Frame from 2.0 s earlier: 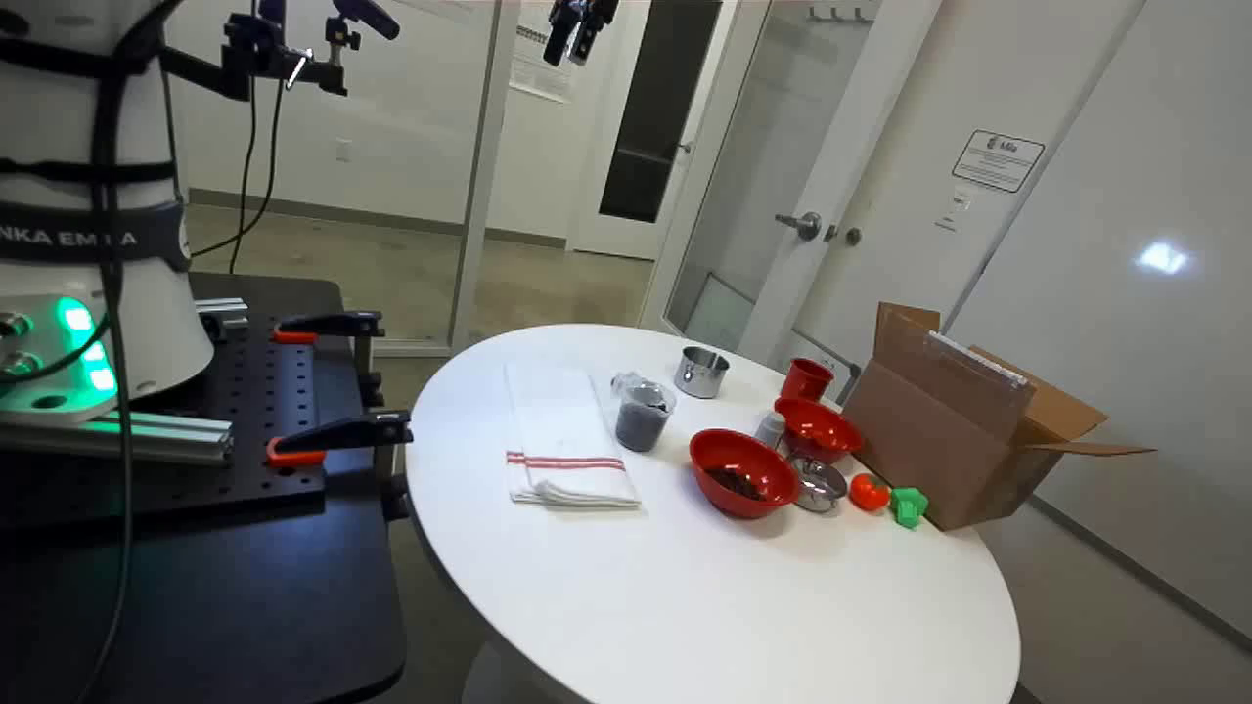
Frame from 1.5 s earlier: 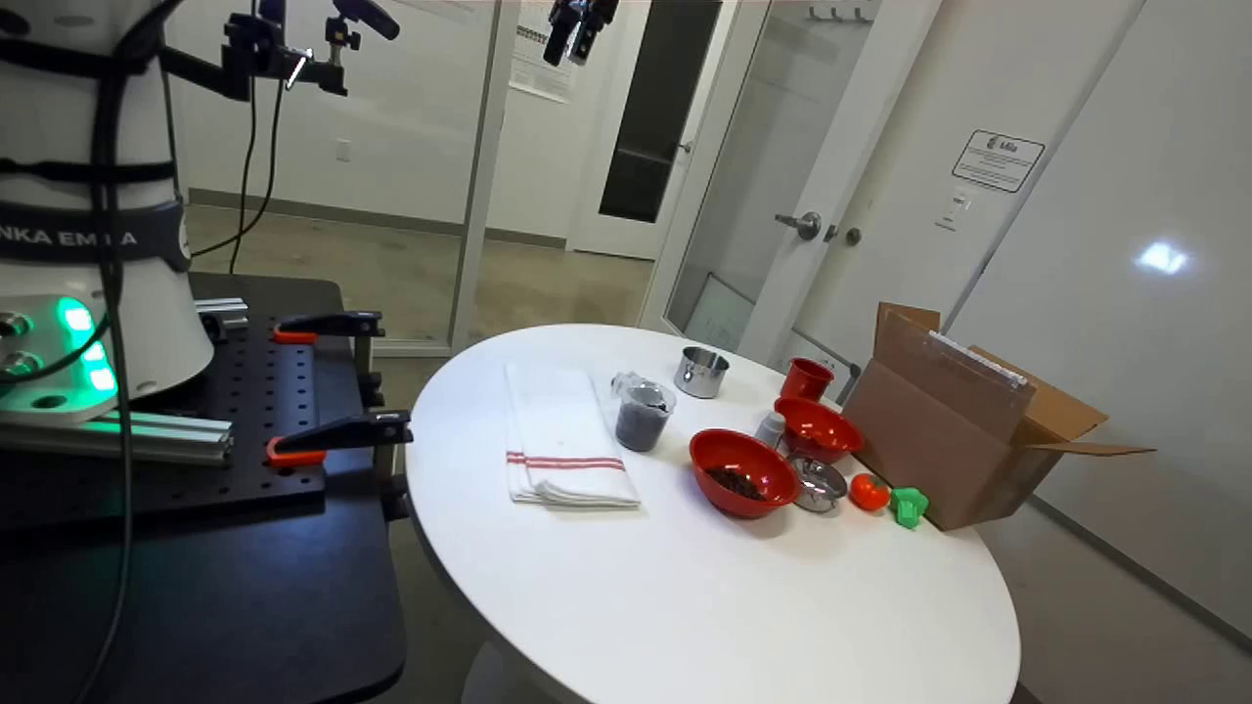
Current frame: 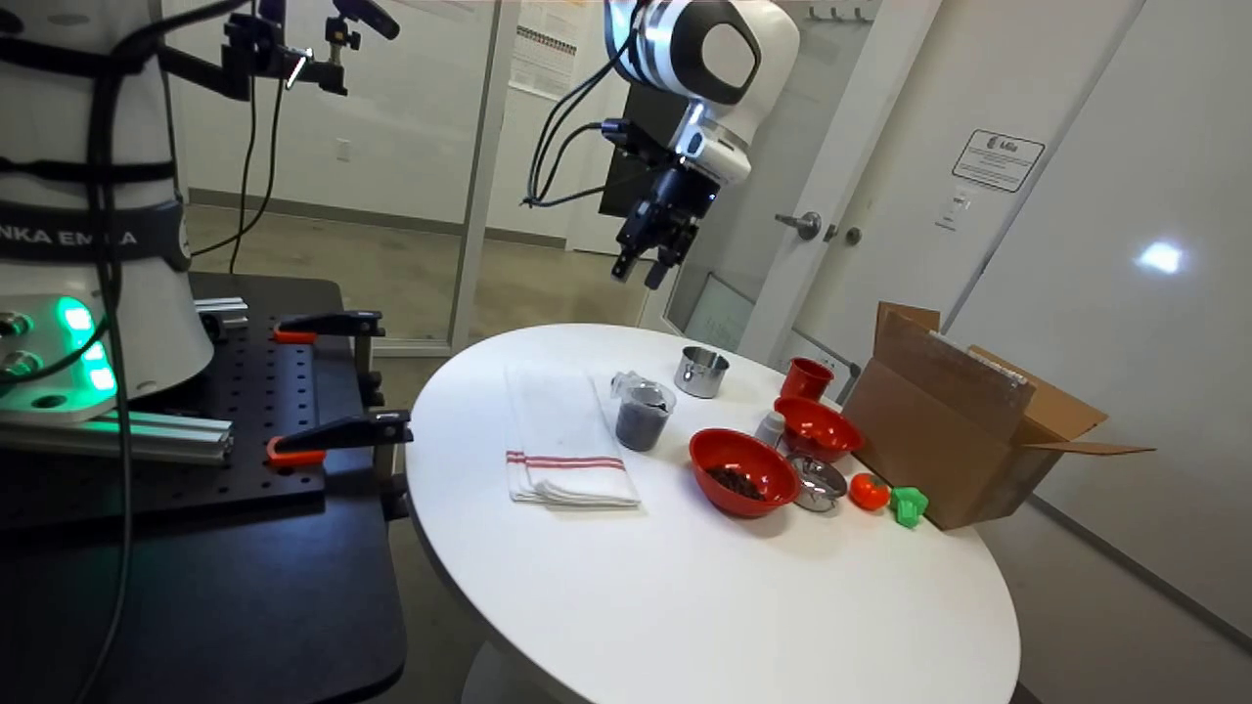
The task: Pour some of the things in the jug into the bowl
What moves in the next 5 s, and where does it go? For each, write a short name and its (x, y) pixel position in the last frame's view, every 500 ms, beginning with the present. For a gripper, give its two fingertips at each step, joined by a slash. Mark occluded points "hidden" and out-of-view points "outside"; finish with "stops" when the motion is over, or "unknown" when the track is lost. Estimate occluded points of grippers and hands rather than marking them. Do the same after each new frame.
clear plastic jug with dark beans: (642, 413) (642, 413) (642, 413) (642, 413) (642, 413) (642, 413) (643, 413) (649, 413) (662, 404) (685, 384) (706, 367)
gripper: (621, 284)/(651, 289) (610, 325)/(653, 333) (607, 329)/(651, 338) (606, 347)/(651, 356) (615, 359)/(659, 366) (622, 358)/(662, 363) (620, 378)/(658, 384) (633, 386)/(649, 389) (636, 387)/(647, 389) (656, 368)/(668, 369) (688, 342)/(699, 342)

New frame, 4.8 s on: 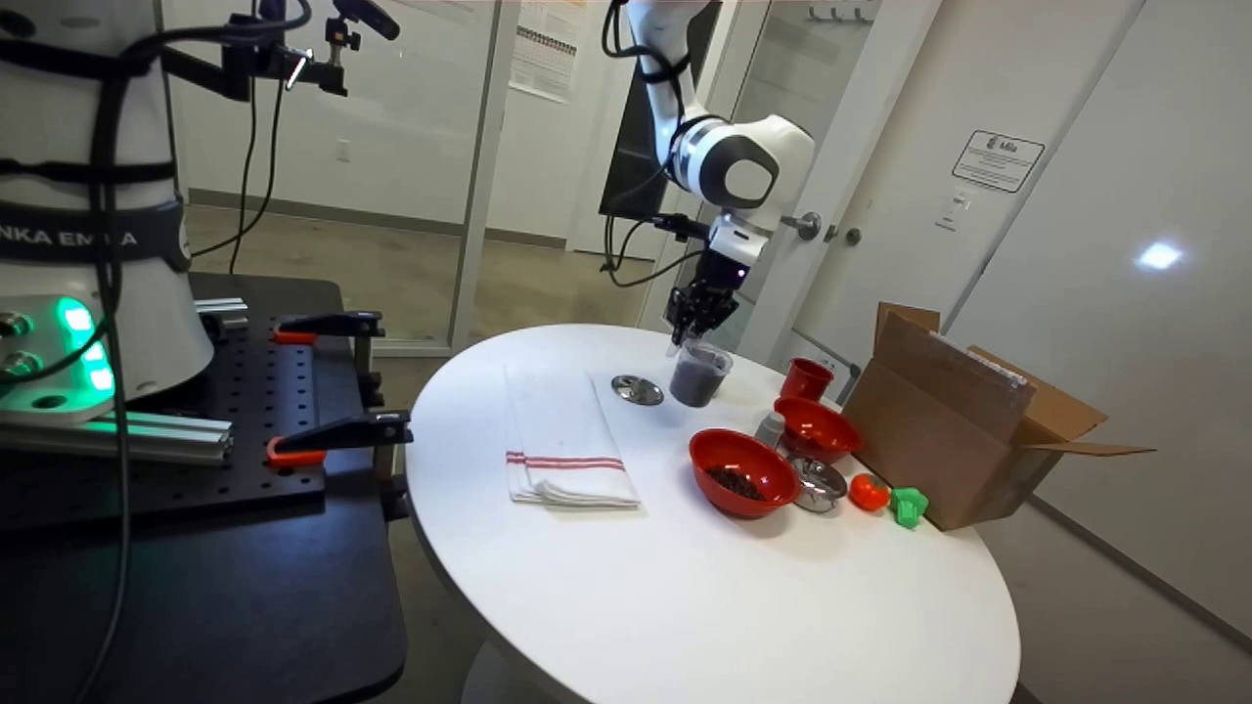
clear plastic jug with dark beans: (698, 372) (717, 361) (736, 351) (753, 340) (761, 326) (768, 317) (771, 321) (776, 332) (787, 343) (793, 340) (799, 336)
gripper: (677, 348)/(688, 348) (699, 337)/(709, 337) (710, 314)/(721, 315) (742, 308)/(755, 309) (751, 293)/(766, 294) (763, 271)/(779, 273) (763, 275)/(779, 277) (772, 301)/(788, 304) (790, 306)/(807, 311) (797, 296)/(814, 302) (808, 289)/(826, 295)

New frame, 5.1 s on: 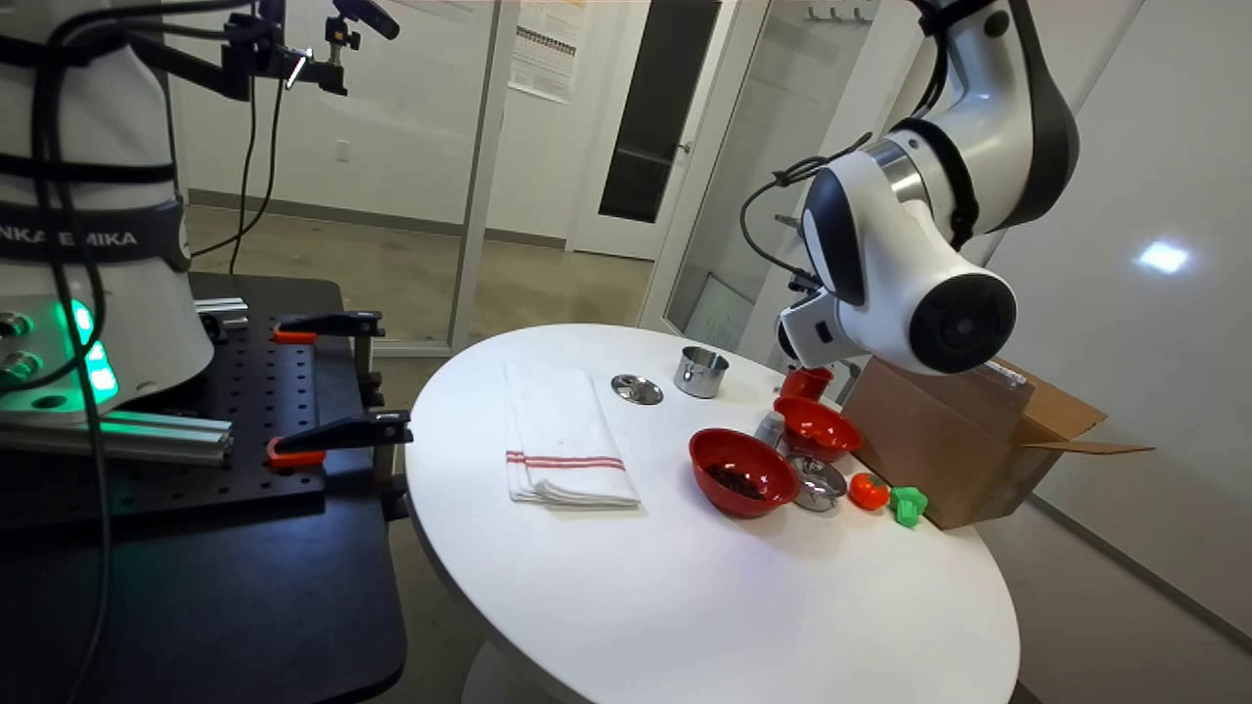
clear plastic jug with dark beans: (800, 334) (795, 332) (791, 329) (786, 327) (788, 328) (789, 328) (791, 326) (792, 325) (791, 324) (777, 320) (759, 325)
gripper: (808, 289)/(826, 295) (800, 289)/(817, 294) (789, 287)/(806, 292) (790, 282)/(807, 288) (794, 277)/(811, 284) (797, 277)/(814, 283) (800, 272)/(817, 279) (804, 266)/(821, 273) (802, 266)/(818, 273) (784, 269)/(800, 275) (759, 277)/(774, 283)

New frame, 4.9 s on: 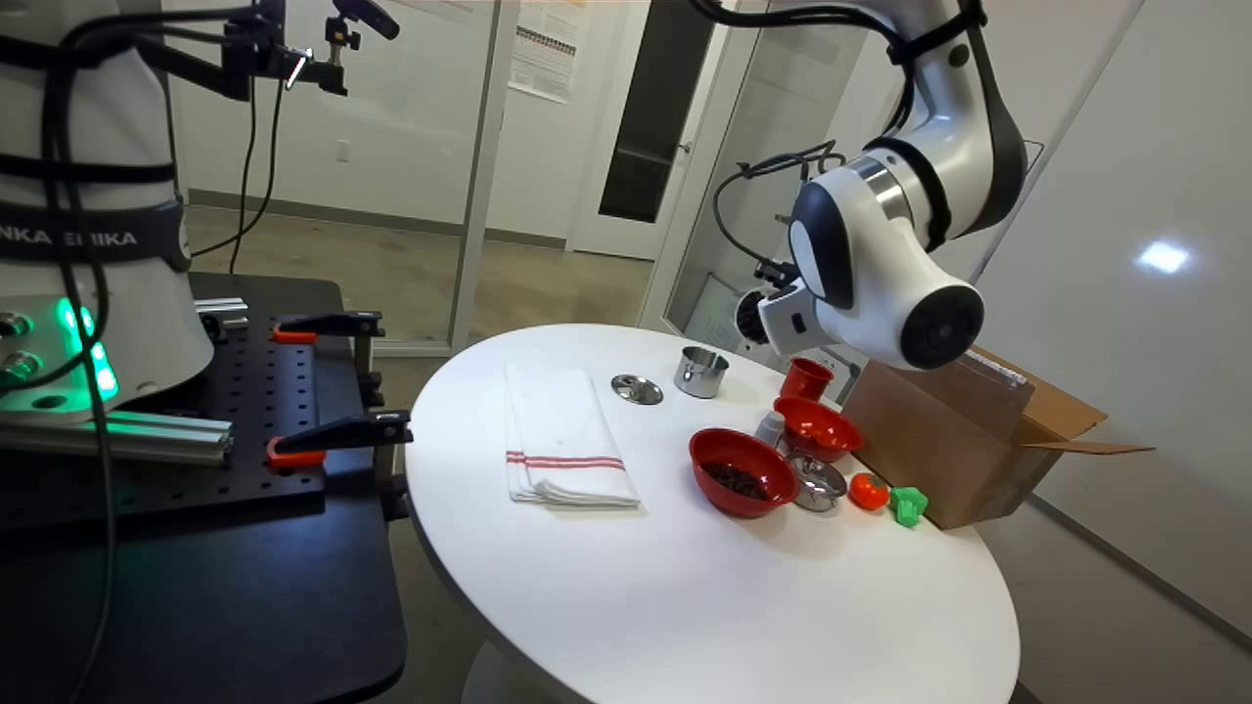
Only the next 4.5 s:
clear plastic jug with dark beans: (761, 319) (755, 341) (751, 360) (761, 354) (764, 343) (730, 342) (712, 378) (704, 395) (699, 402) (694, 409)
gripper: (764, 274)/(780, 280) (745, 299)/(760, 303) (737, 327)/(752, 329) (738, 332)/(749, 331) (735, 320)/(742, 318) (700, 315)/(707, 313) (686, 358)/(694, 356) (671, 378)/(680, 376) (665, 386)/(673, 385) (665, 387)/(687, 383)

